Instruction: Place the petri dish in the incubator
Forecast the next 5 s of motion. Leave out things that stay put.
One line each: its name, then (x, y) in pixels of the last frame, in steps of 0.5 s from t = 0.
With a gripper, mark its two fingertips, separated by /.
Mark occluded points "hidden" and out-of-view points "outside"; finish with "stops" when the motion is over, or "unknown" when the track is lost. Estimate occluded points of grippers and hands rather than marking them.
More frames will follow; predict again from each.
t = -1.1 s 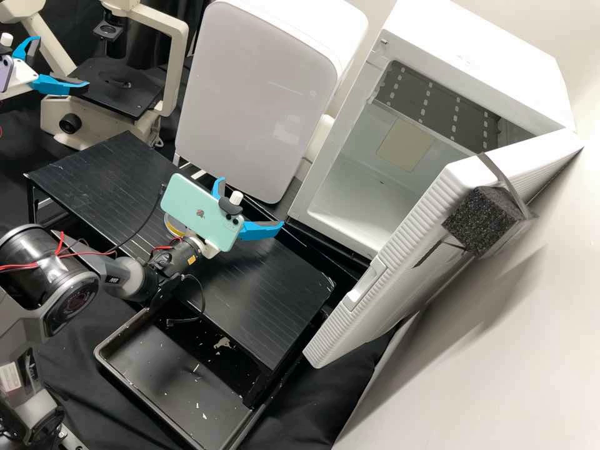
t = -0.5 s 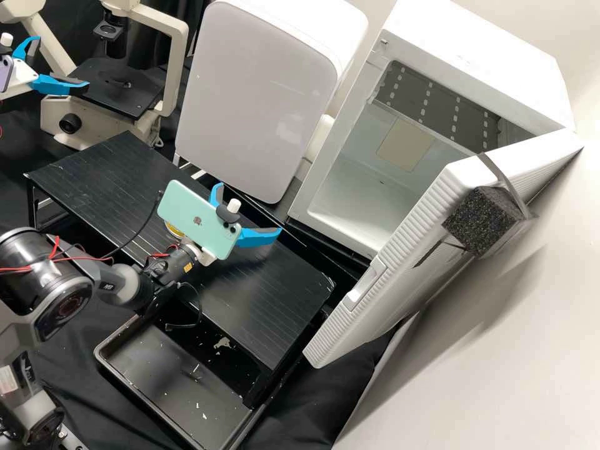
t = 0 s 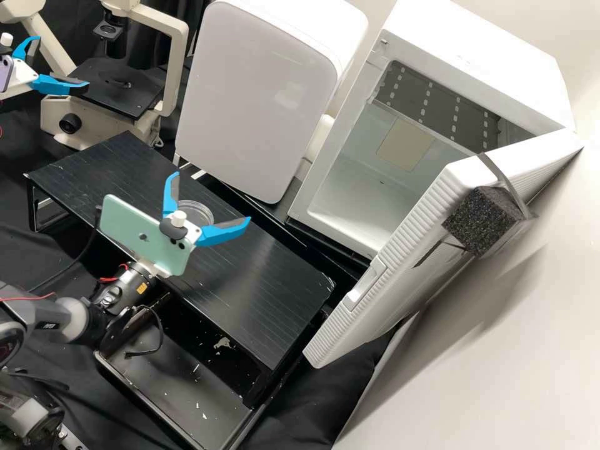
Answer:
clear petri dish with yellow tape: (188, 219) (188, 219) (188, 219) (188, 219) (188, 219) (188, 219) (188, 218) (217, 217) (267, 216) (316, 216) (354, 215)
right gripper: (178, 172)/(250, 217) (147, 186)/(221, 223) (157, 193)/(227, 231) (160, 196)/(228, 233) (162, 197)/(228, 233) (163, 196)/(223, 229) (165, 196)/(218, 224) (197, 195)/(246, 224) (248, 193)/(295, 227) (299, 192)/(343, 229) (339, 189)/(381, 229)

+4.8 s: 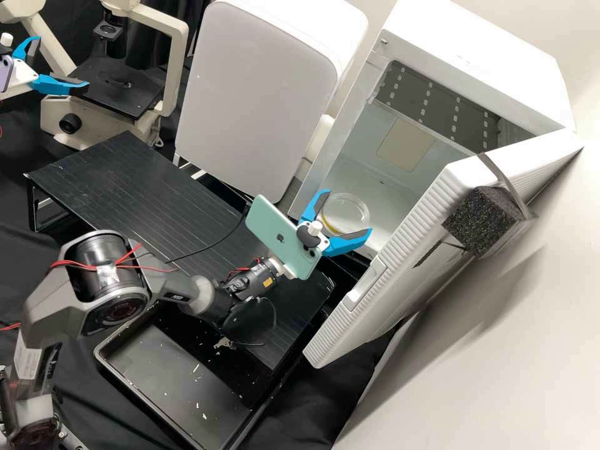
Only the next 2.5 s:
clear petri dish with yellow tape: (345, 215) (367, 215) (363, 219) (370, 222) stops
right gripper: (329, 189)/(371, 229) (354, 189)/(395, 229) (350, 196)/(389, 232) (357, 198)/(395, 235) (355, 197)/(396, 243) (334, 197)/(388, 254)

